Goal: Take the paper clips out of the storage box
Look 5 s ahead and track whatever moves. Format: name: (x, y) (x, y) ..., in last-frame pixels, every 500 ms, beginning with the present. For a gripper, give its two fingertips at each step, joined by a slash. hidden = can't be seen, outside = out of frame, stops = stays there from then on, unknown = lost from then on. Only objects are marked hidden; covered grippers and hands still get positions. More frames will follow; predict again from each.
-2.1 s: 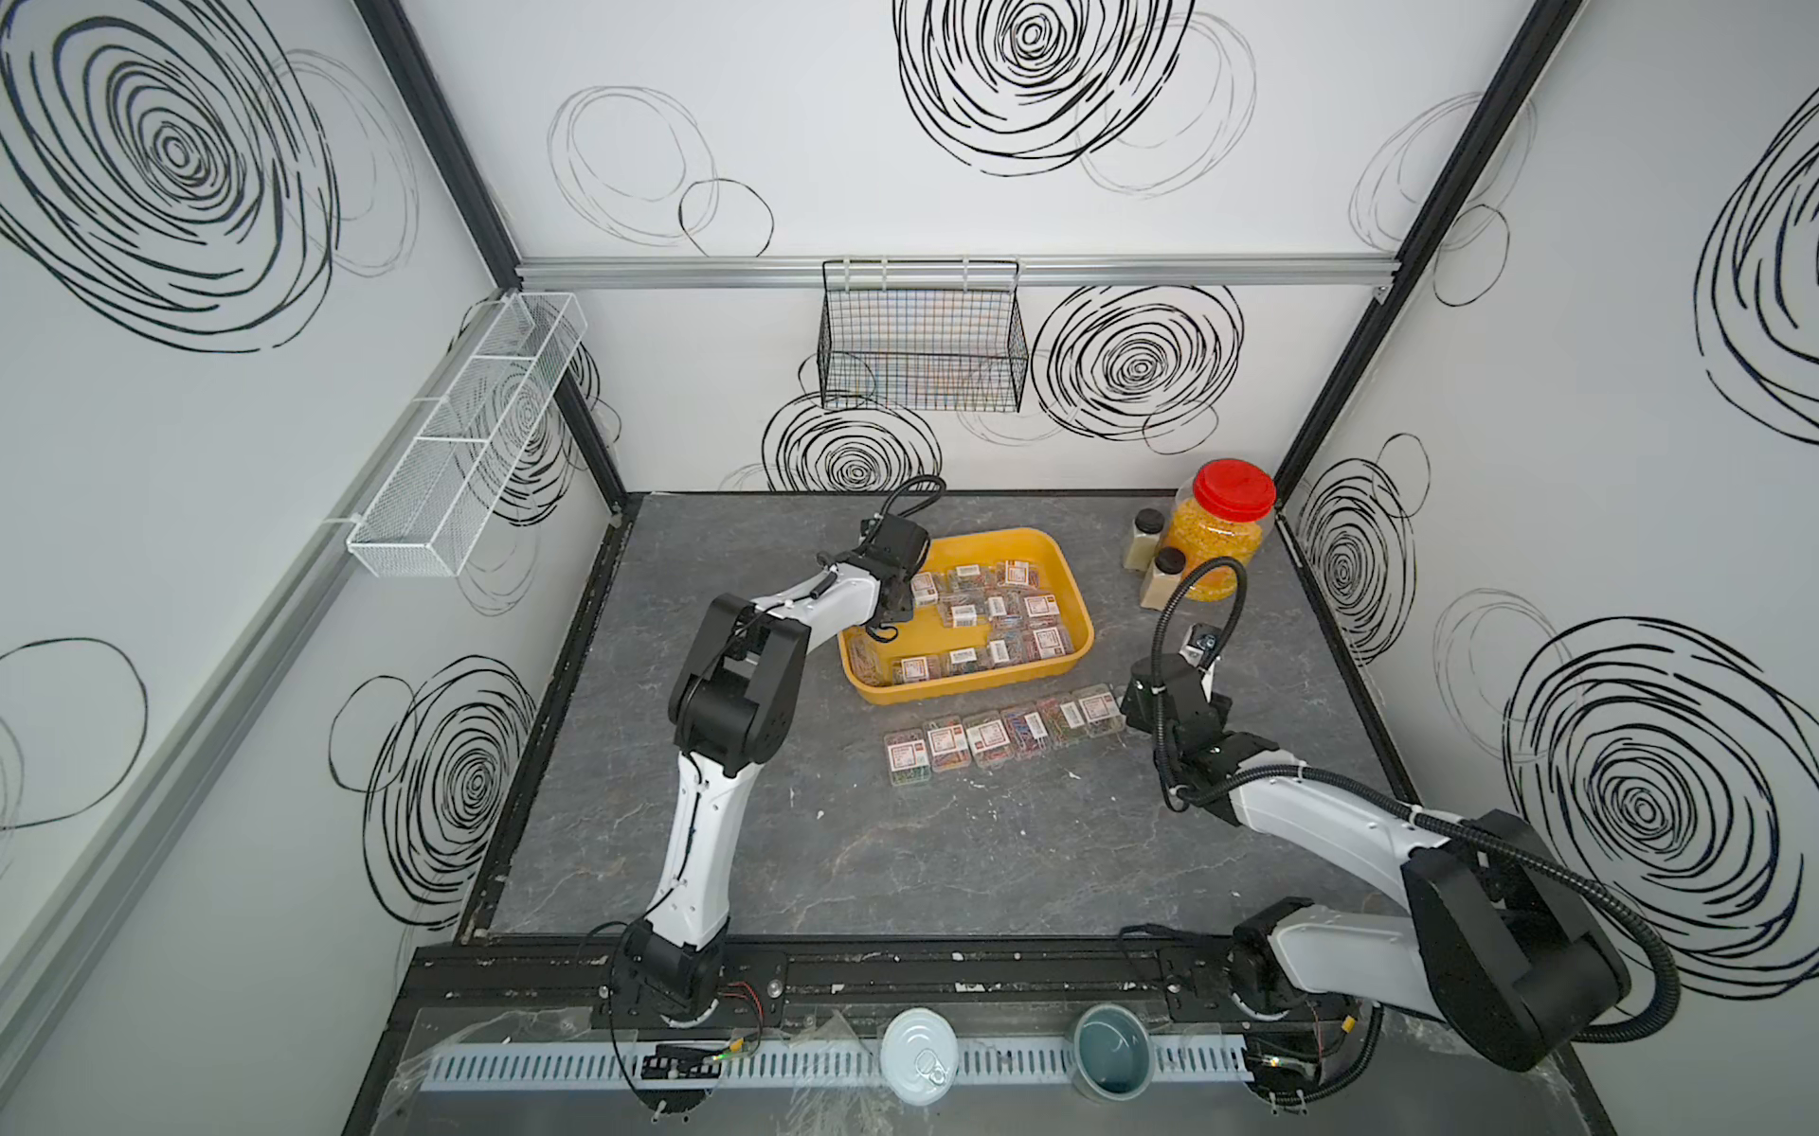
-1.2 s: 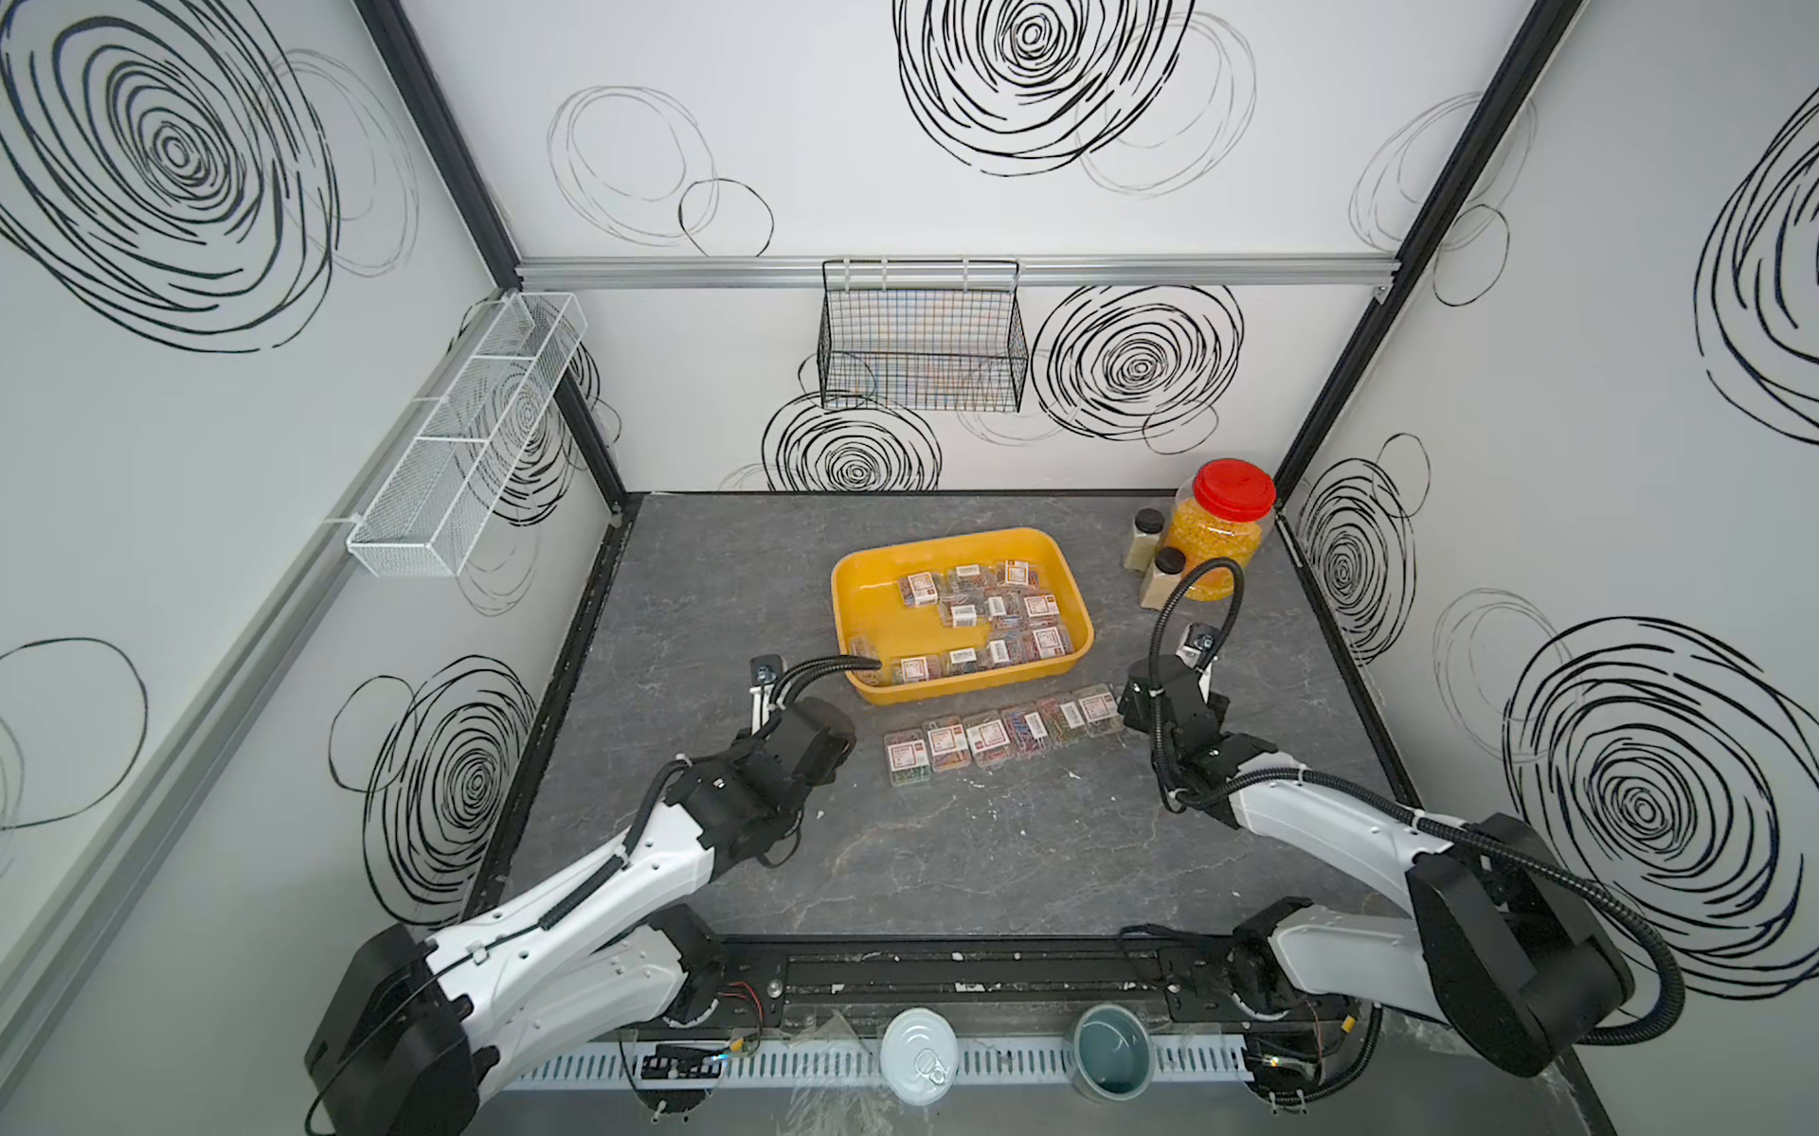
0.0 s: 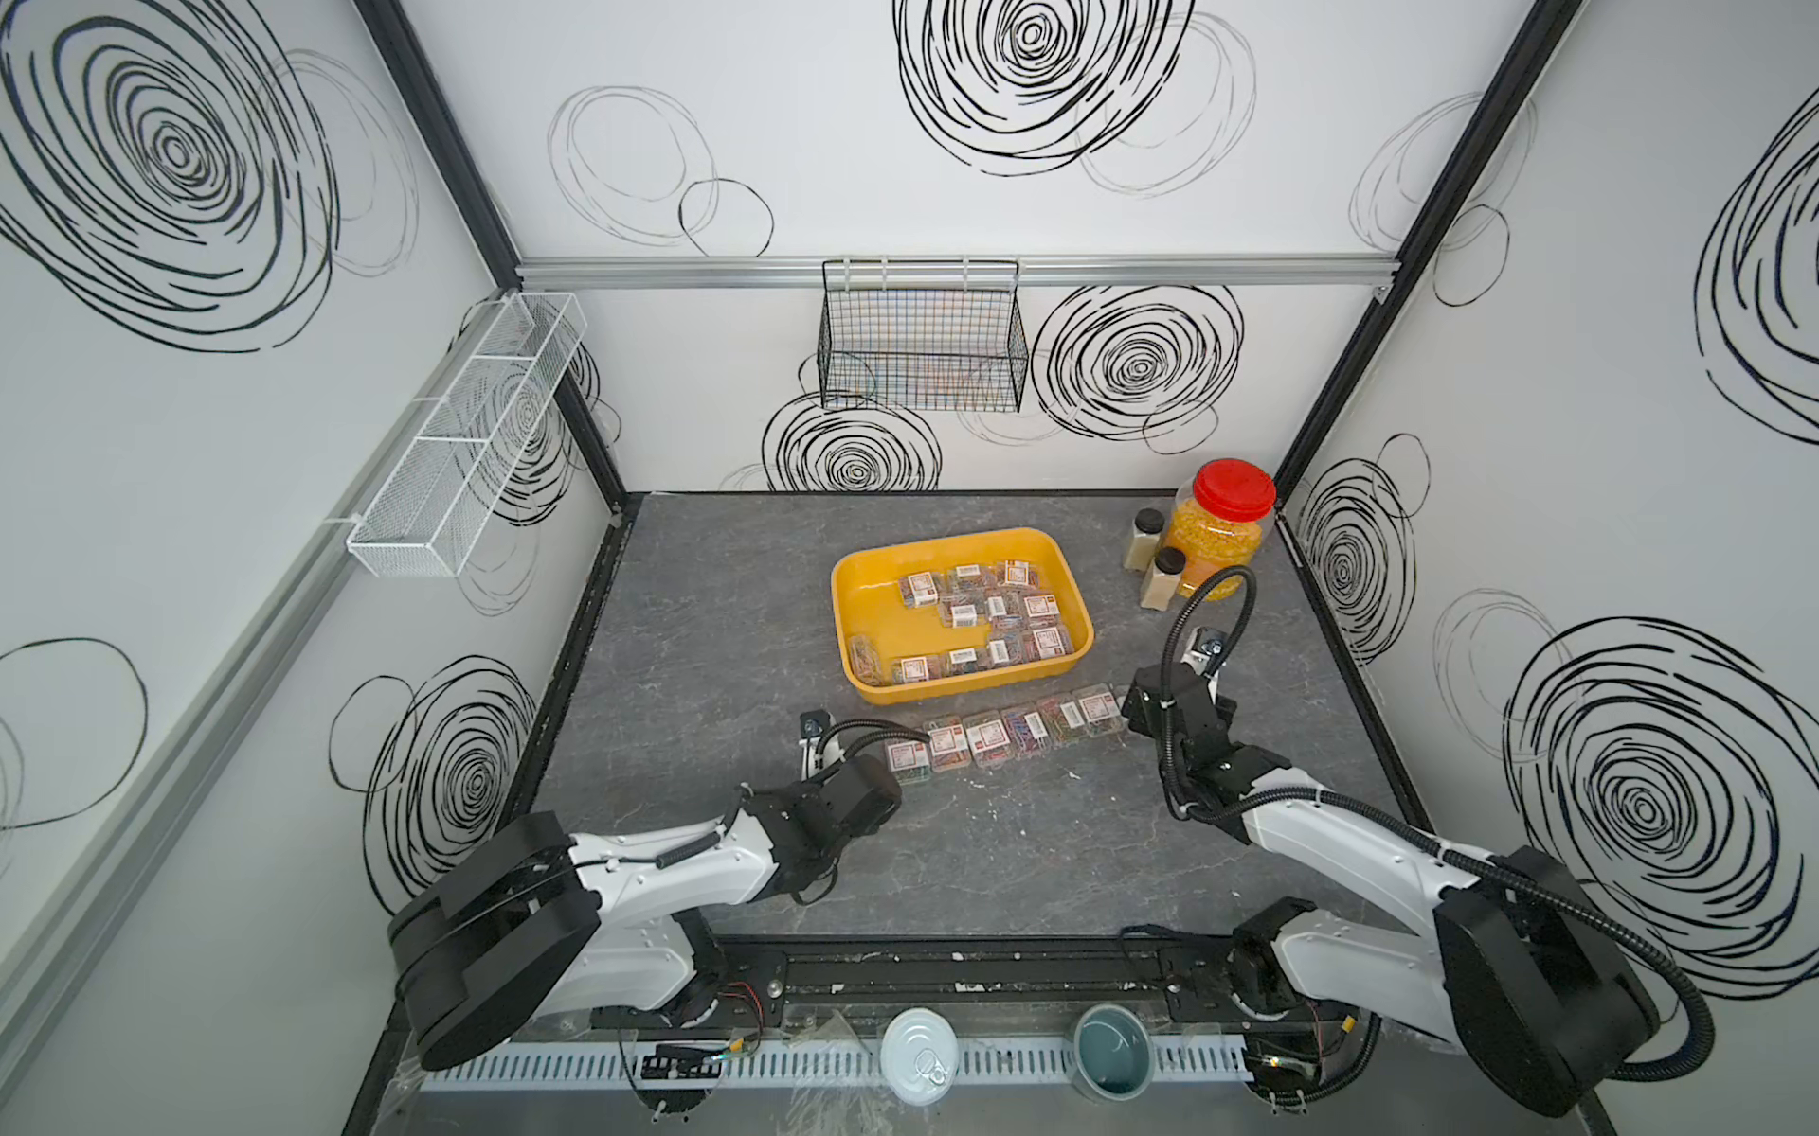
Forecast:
left gripper: (867, 772)/(892, 795) (882, 758)/(907, 782) (889, 750)/(915, 776) (883, 753)/(909, 779) (874, 758)/(899, 785) (867, 759)/(892, 788) (864, 753)/(890, 784) (847, 728)/(872, 752) (876, 695)/(901, 716) (912, 662)/(938, 681) (947, 630)/(973, 647)

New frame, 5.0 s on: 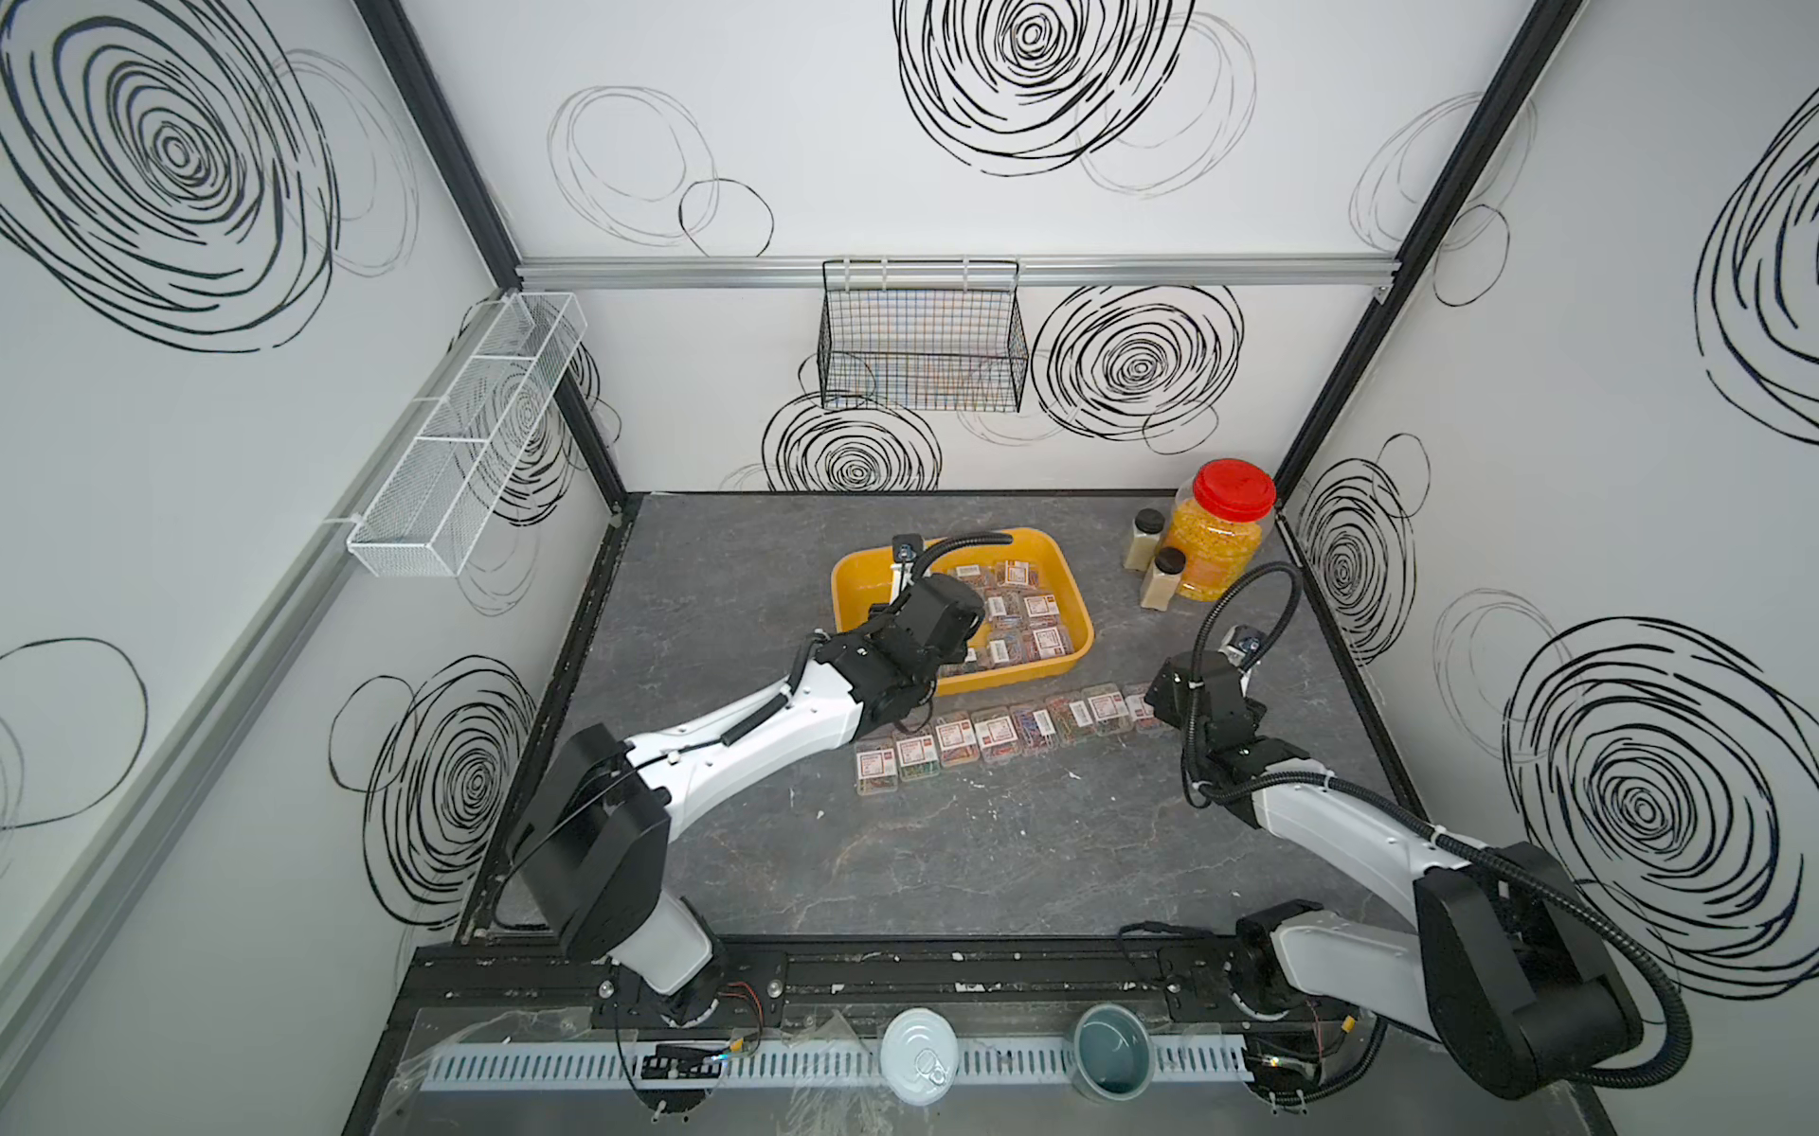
left gripper: (946, 630)/(972, 648) (954, 621)/(980, 635) (960, 612)/(986, 622) (965, 609)/(992, 619) (973, 614)/(998, 625) (961, 629)/(989, 641) (951, 643)/(980, 654) (940, 626)/(970, 636) (929, 590)/(958, 599) stops

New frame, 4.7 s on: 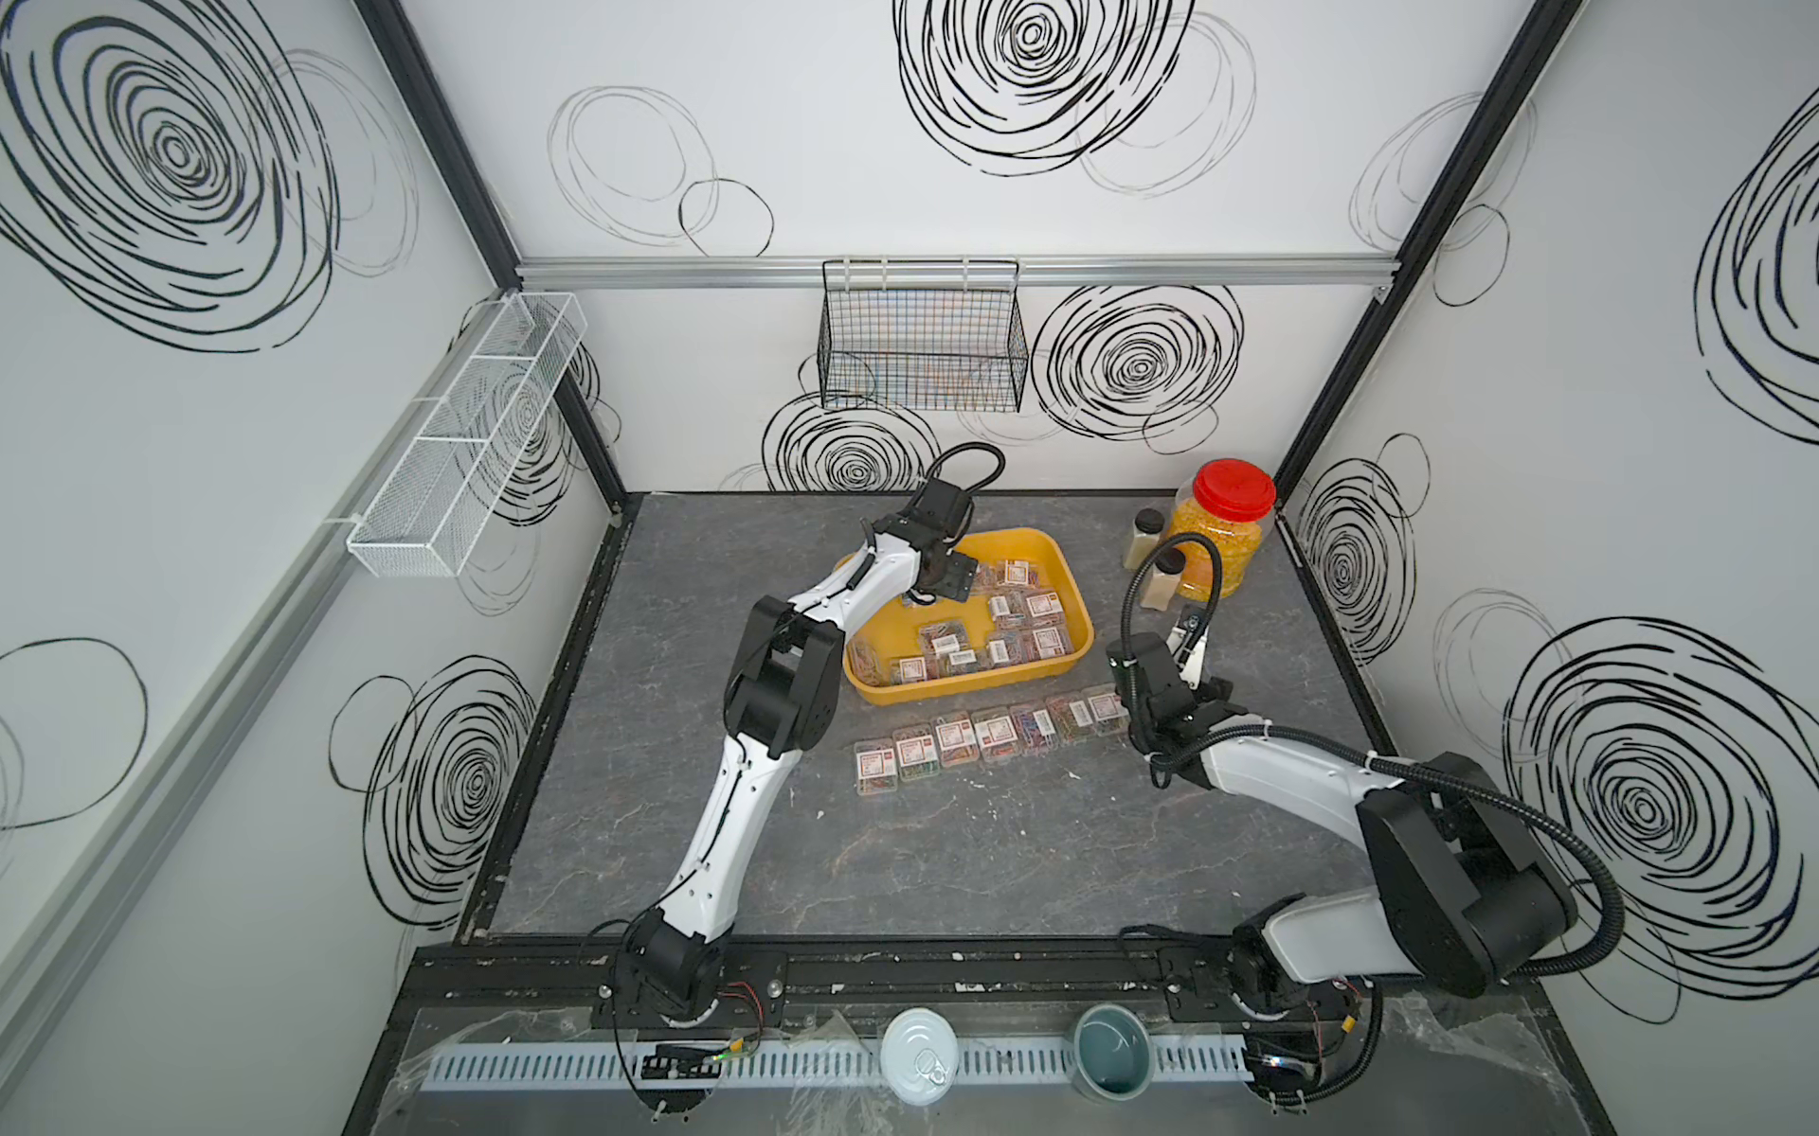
left gripper: (938, 591)/(966, 599) (928, 610)/(957, 621) (921, 615)/(951, 625) (914, 616)/(945, 625) (909, 615)/(941, 623) (908, 612)/(940, 618) (907, 608)/(938, 613) (907, 600)/(938, 606) (907, 592)/(938, 598) (888, 637)/(916, 651) (865, 695)/(889, 719)

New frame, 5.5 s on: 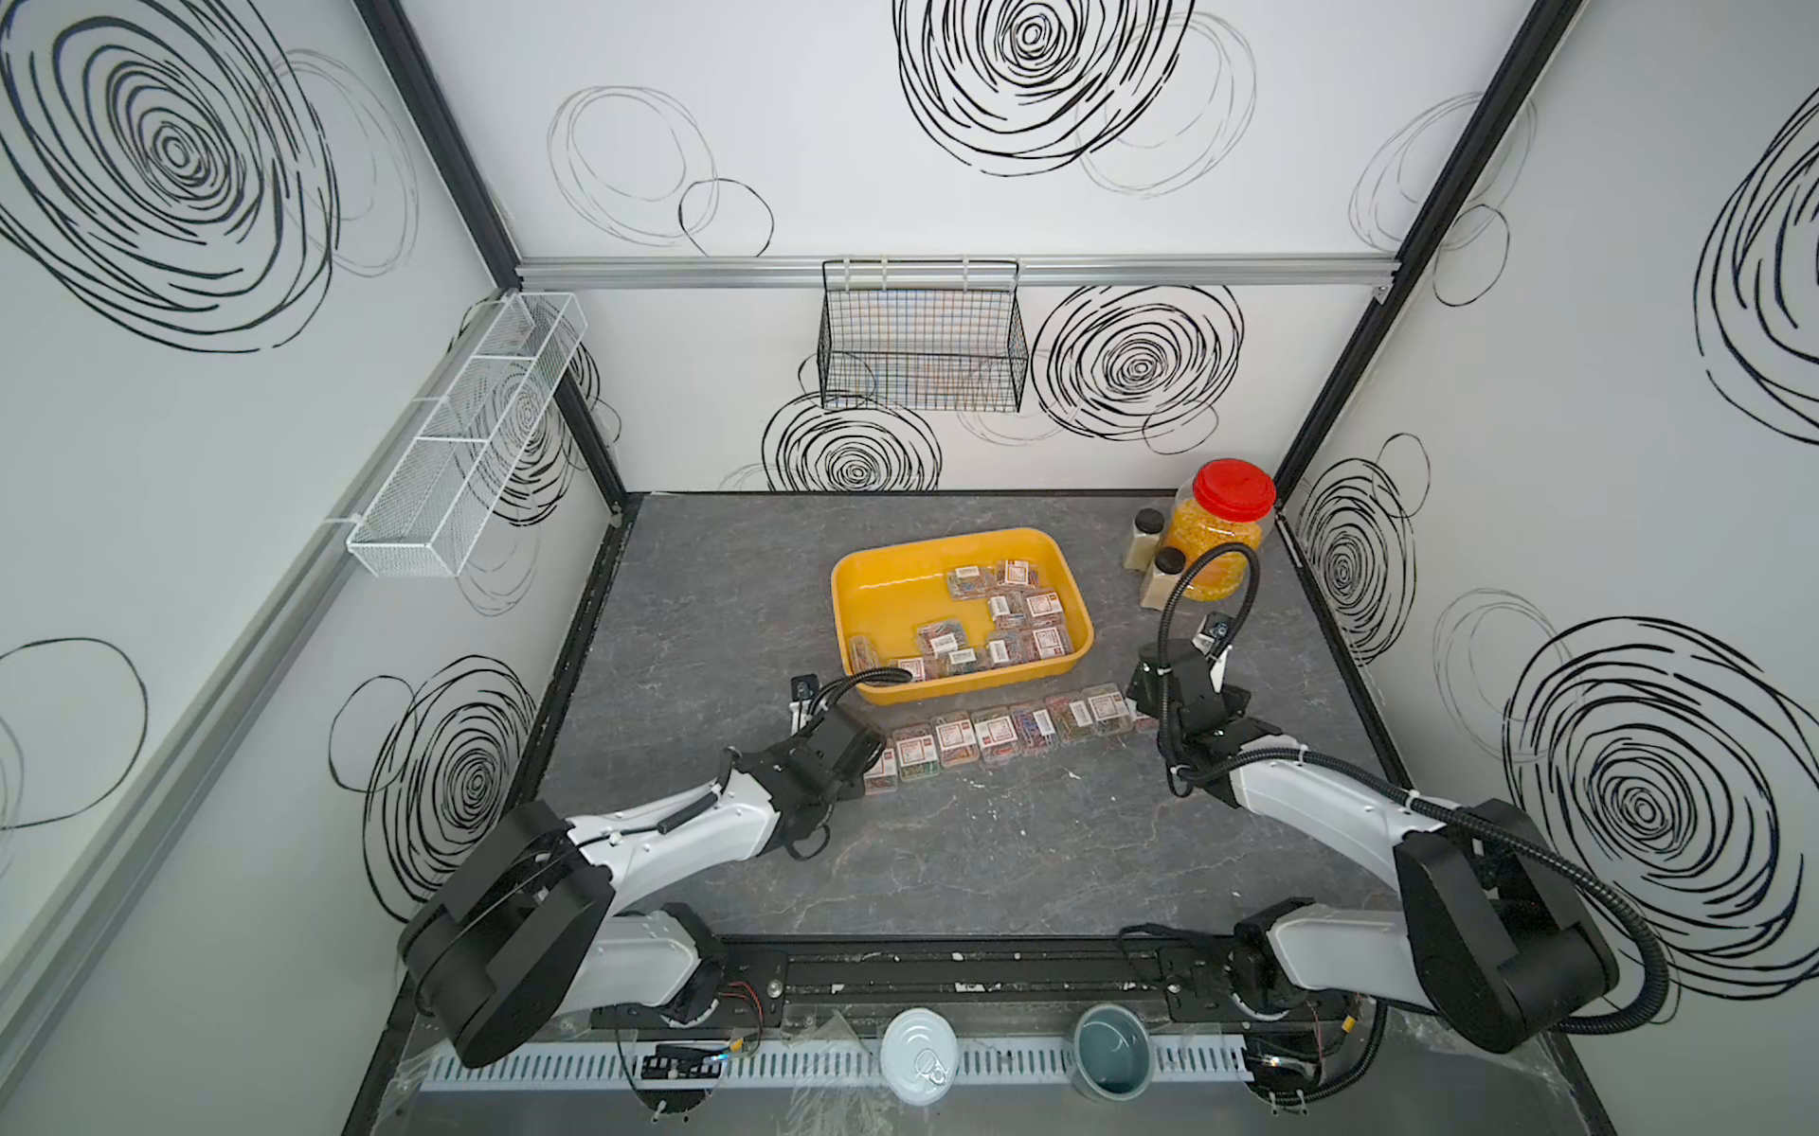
left gripper: (841, 753)/(861, 787) (841, 753)/(861, 787) (843, 753)/(863, 787) (842, 755)/(864, 789) (837, 758)/(862, 792) (803, 745)/(831, 772) (761, 728)/(794, 746) (746, 721)/(780, 736) stops
right gripper: (1131, 699)/(1151, 667) (1131, 699)/(1151, 667) (1131, 699)/(1151, 667) (1131, 701)/(1151, 670) (1129, 701)/(1149, 670) (1116, 688)/(1135, 656) (1100, 671)/(1118, 638) (1052, 642)/(1064, 607) (1011, 602)/(1018, 569) (997, 582)/(1012, 561) (987, 578)/(1016, 573)

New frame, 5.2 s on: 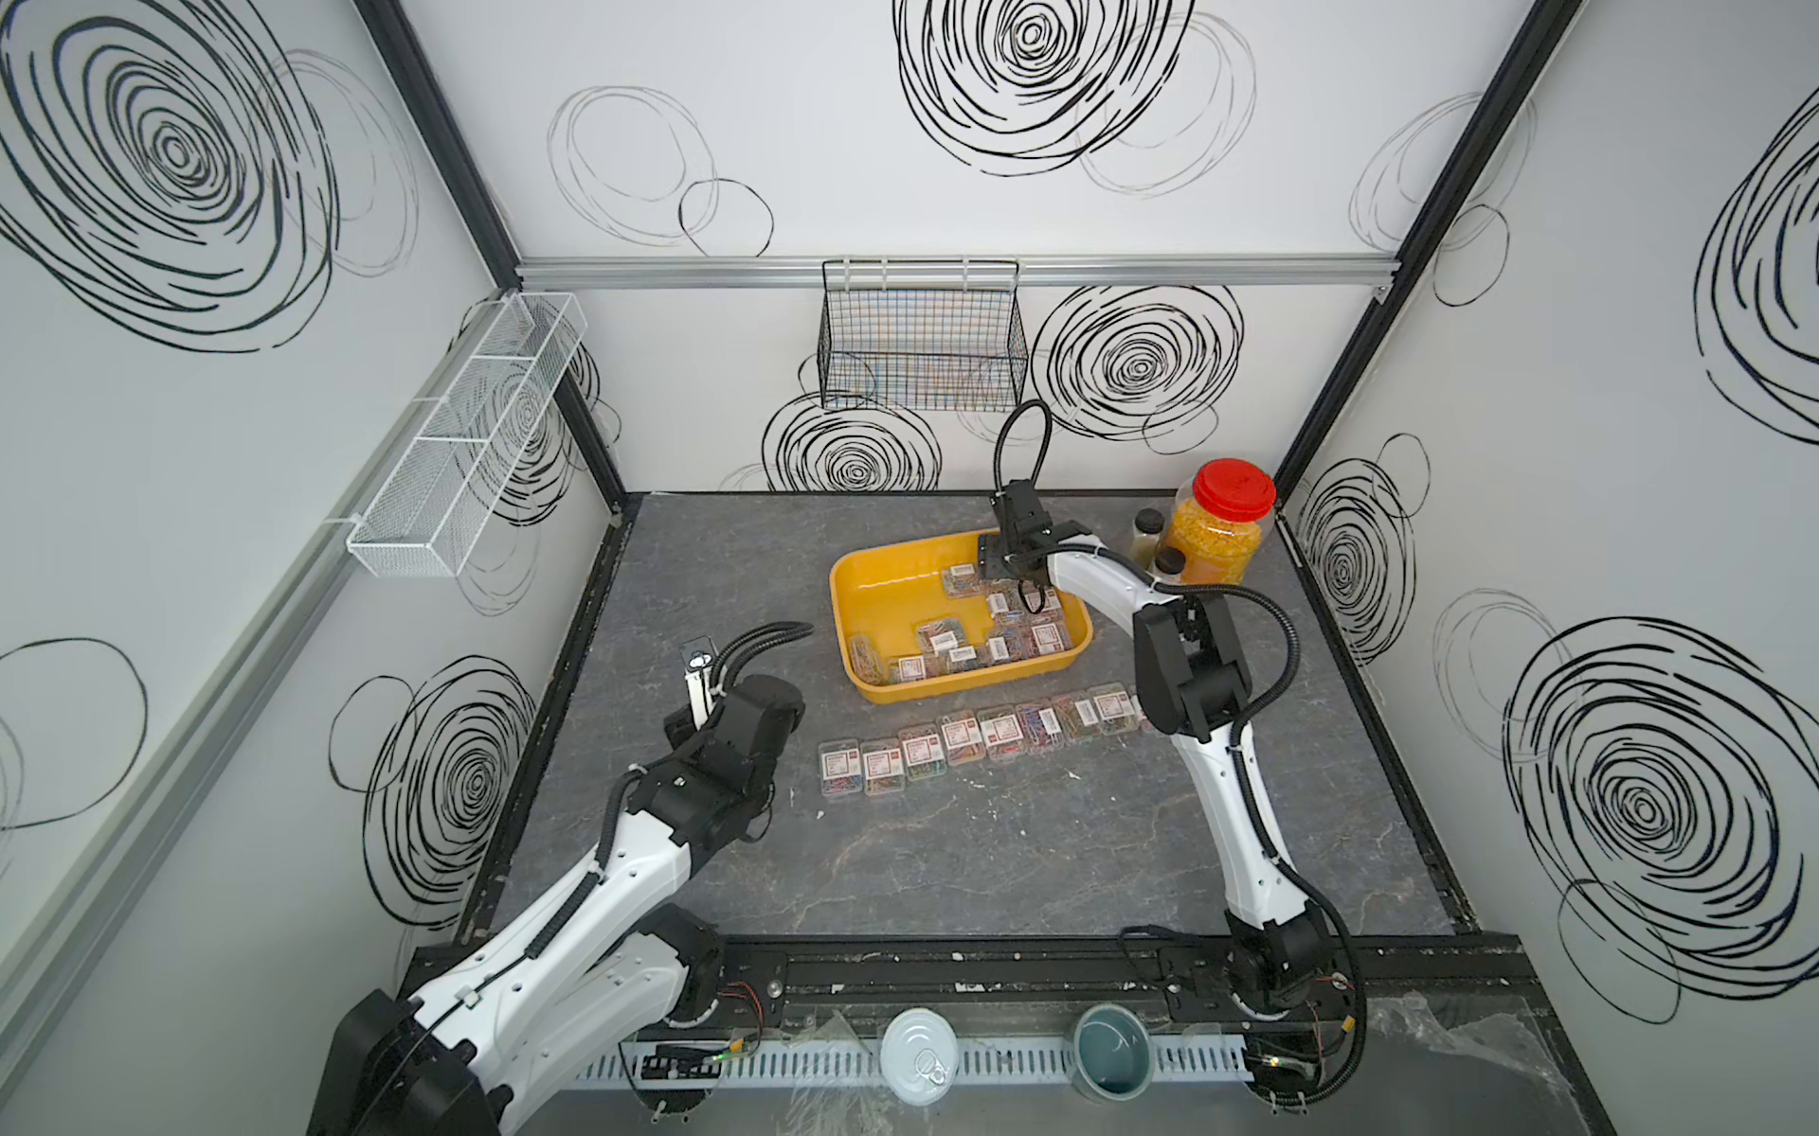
right gripper: (983, 577)/(1018, 577) (977, 582)/(1009, 579) (970, 599)/(985, 578) (969, 624)/(967, 587) (1060, 686)/(1064, 648) (1177, 707)/(1196, 673) (1228, 708)/(1248, 675) (1240, 709)/(1255, 674) (1247, 703)/(1261, 667) (1244, 680)/(1266, 650) (1241, 658)/(1271, 633)

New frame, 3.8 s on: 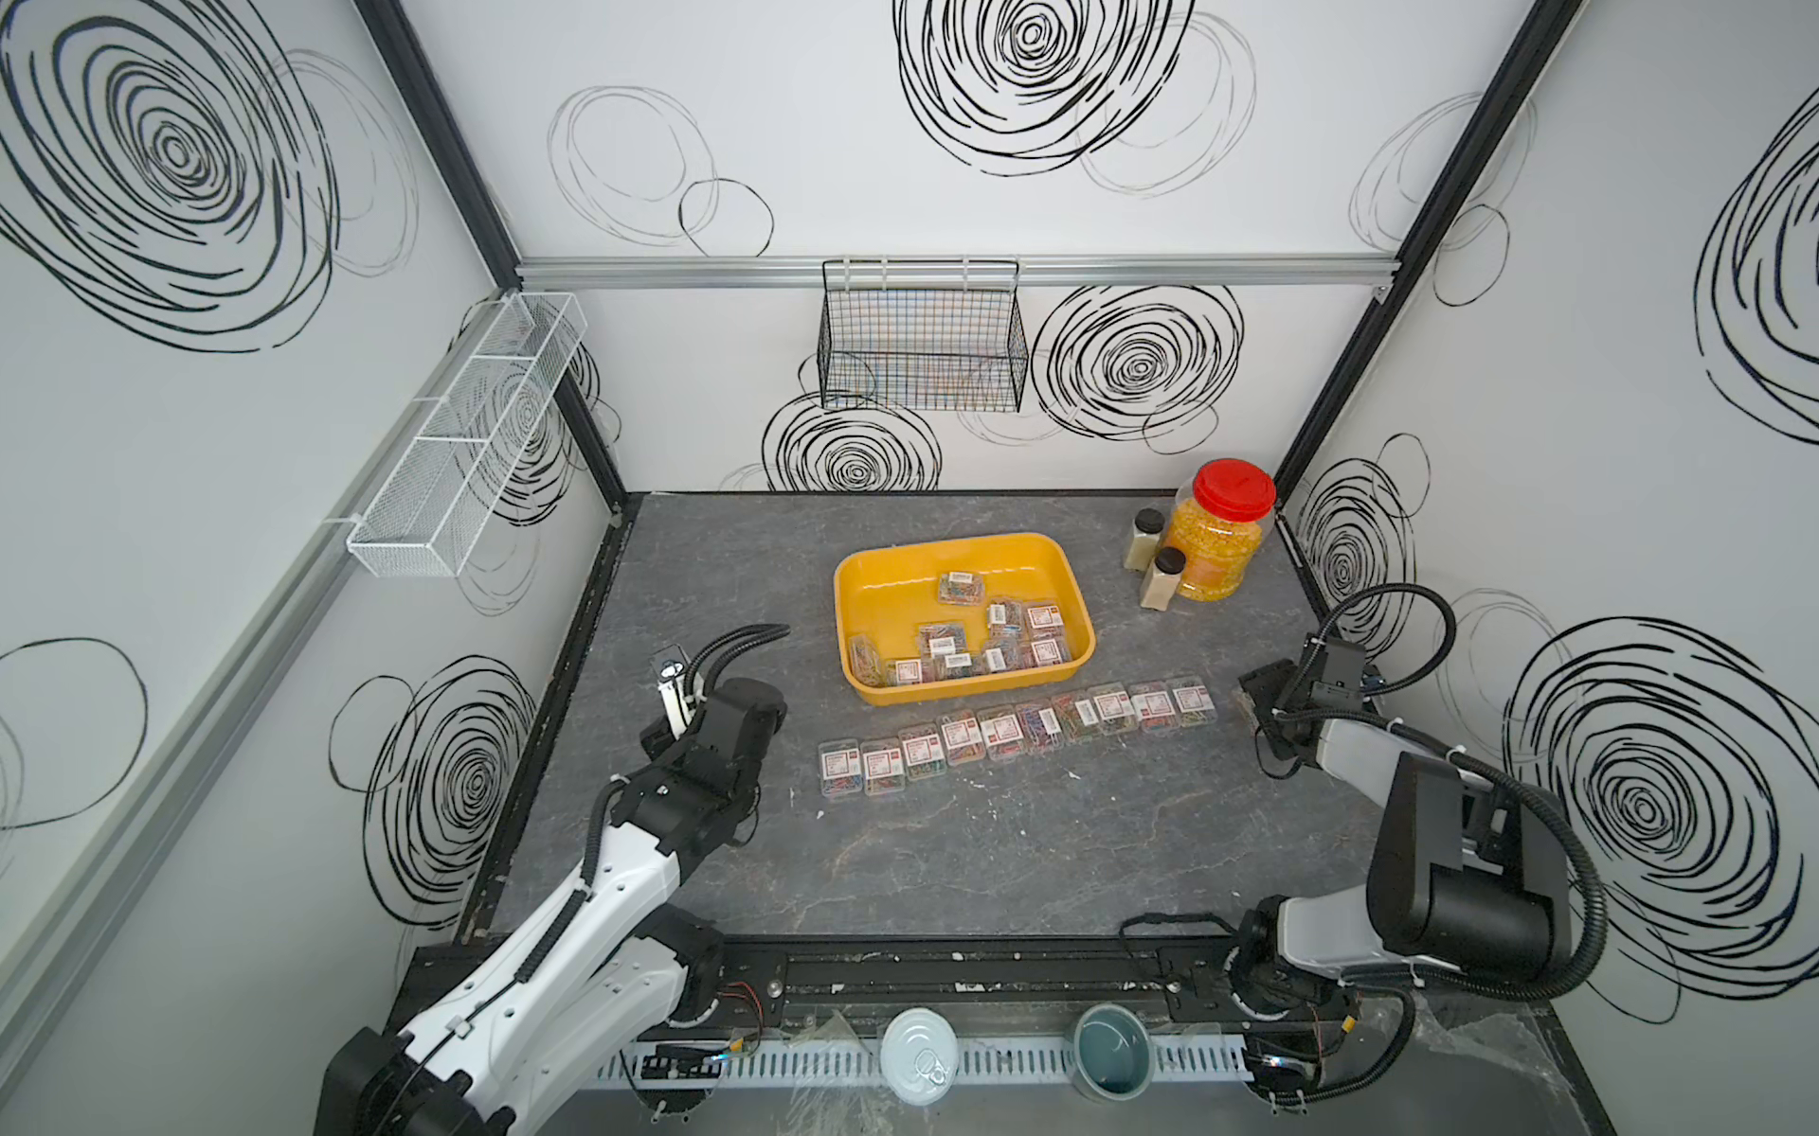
right gripper: (1248, 710)/(1259, 673) (1245, 688)/(1264, 656) (1242, 665)/(1269, 639) (1236, 645)/(1270, 621) (1215, 634)/(1248, 607) (1202, 625)/(1233, 596) (1203, 623)/(1233, 595) (1198, 638)/(1225, 614) (1200, 655)/(1224, 630) (1206, 671)/(1229, 642) (1210, 683)/(1233, 655)

